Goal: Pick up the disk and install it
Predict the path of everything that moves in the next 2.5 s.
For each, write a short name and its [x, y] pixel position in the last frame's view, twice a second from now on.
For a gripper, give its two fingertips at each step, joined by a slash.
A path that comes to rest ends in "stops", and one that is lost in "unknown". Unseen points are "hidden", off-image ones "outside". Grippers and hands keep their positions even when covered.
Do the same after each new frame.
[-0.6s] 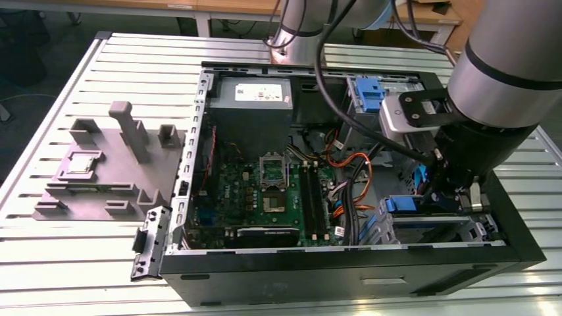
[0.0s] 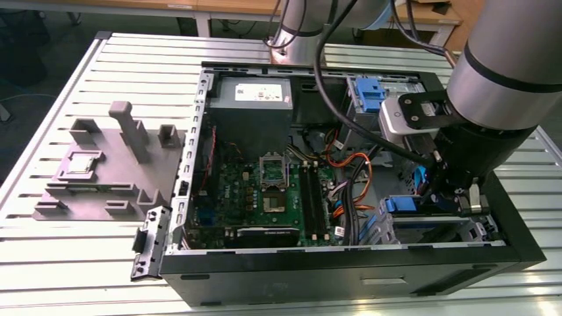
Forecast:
robot gripper: [429, 209]/[425, 200] [430, 211]/[423, 196] [432, 209]/[424, 193] [436, 205]/[428, 189] [444, 197]/[435, 180] [449, 192]/[439, 176]

